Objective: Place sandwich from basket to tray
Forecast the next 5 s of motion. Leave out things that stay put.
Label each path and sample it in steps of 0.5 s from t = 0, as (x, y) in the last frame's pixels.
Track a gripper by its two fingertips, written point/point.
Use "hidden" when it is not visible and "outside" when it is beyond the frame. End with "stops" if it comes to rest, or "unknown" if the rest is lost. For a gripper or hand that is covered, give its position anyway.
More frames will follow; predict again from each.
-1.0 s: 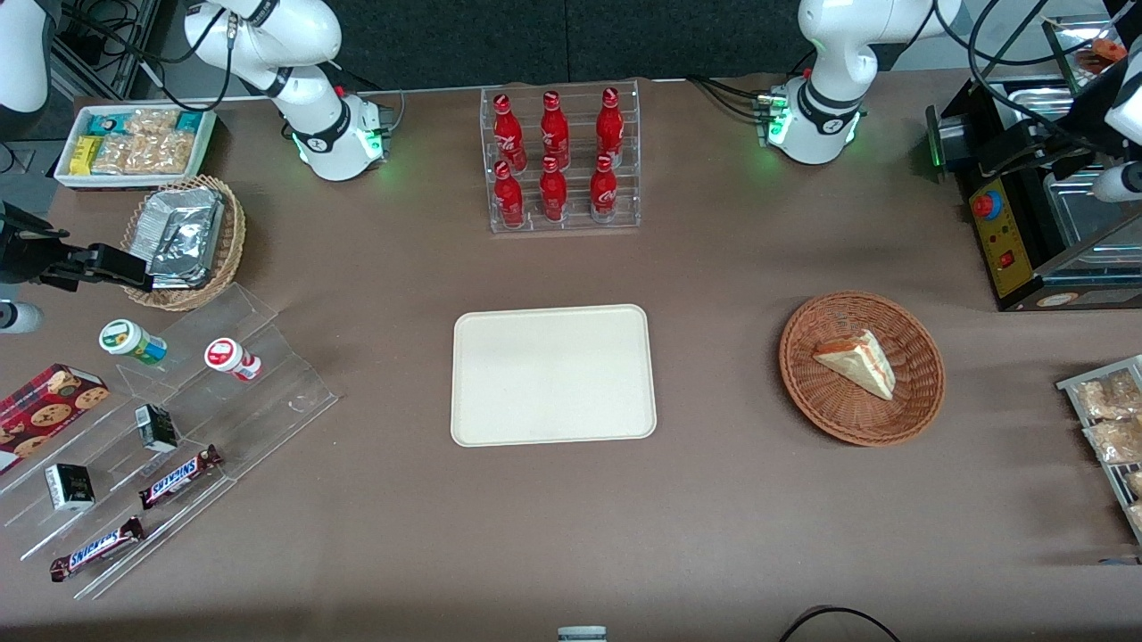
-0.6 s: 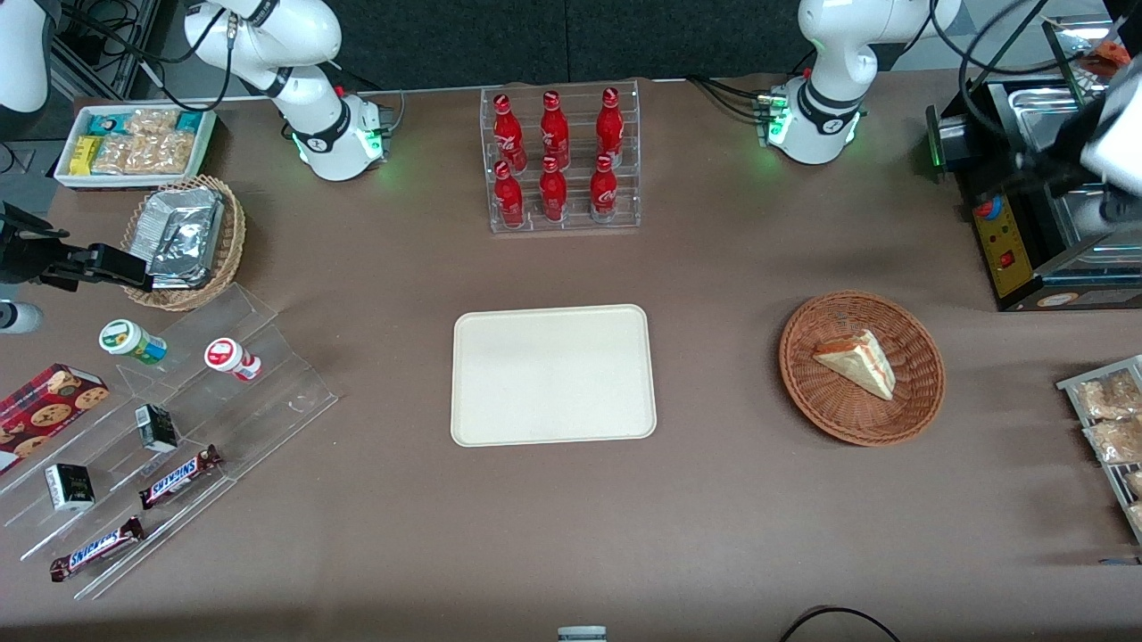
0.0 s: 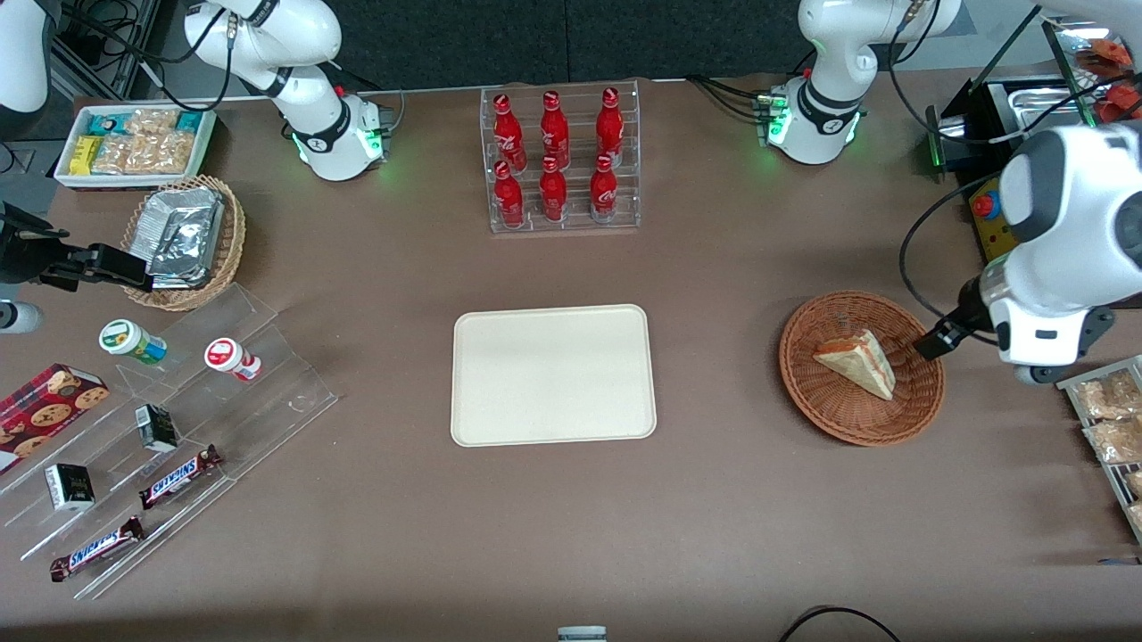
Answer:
triangular sandwich: (858, 364) (858, 364) (858, 364) (858, 364) (858, 366) (858, 369) (793, 361) (718, 353) (623, 367) (606, 383) (593, 385)
gripper: (919, 348)/(960, 309) (892, 374)/(916, 333) (879, 371)/(900, 331) (865, 371)/(883, 332) (845, 371)/(865, 333) (848, 362)/(856, 349) (839, 324)/(846, 316) (720, 306)/(729, 301) (607, 337)/(615, 334) (593, 363)/(601, 361) (580, 356)/(588, 356)

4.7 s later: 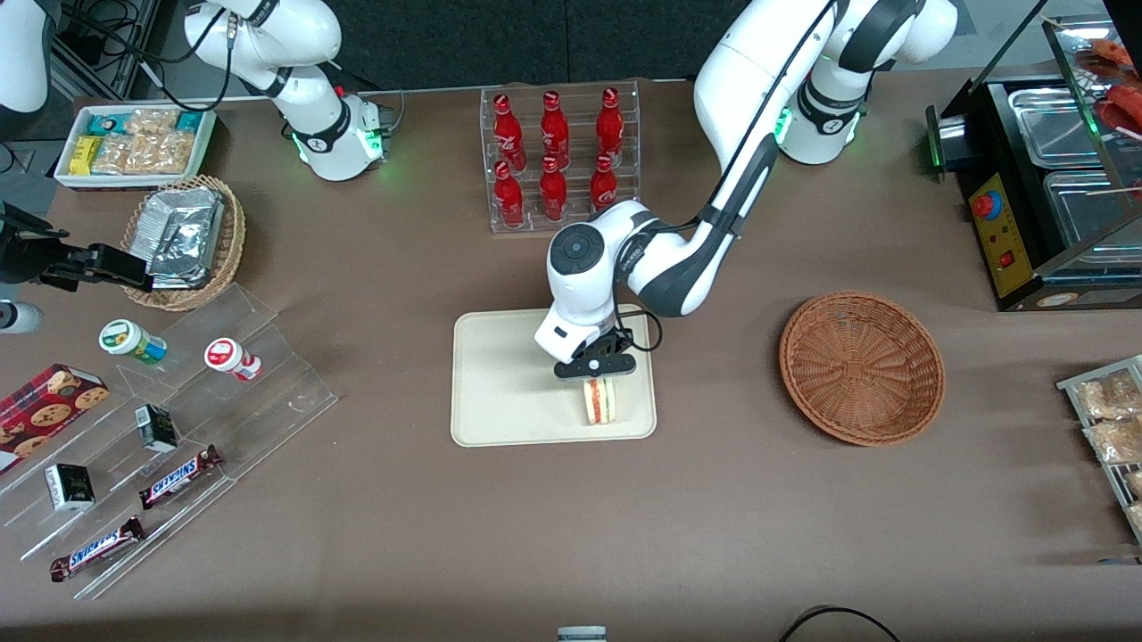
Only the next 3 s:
triangular sandwich: (600, 389) (589, 383) (579, 377) stops
gripper: (593, 363)/(601, 362) (575, 353)/(583, 353) (555, 357)/(593, 355) (580, 328)/(638, 317) (746, 285)/(811, 262) (918, 251)/(989, 232) (985, 198)/(1059, 188)

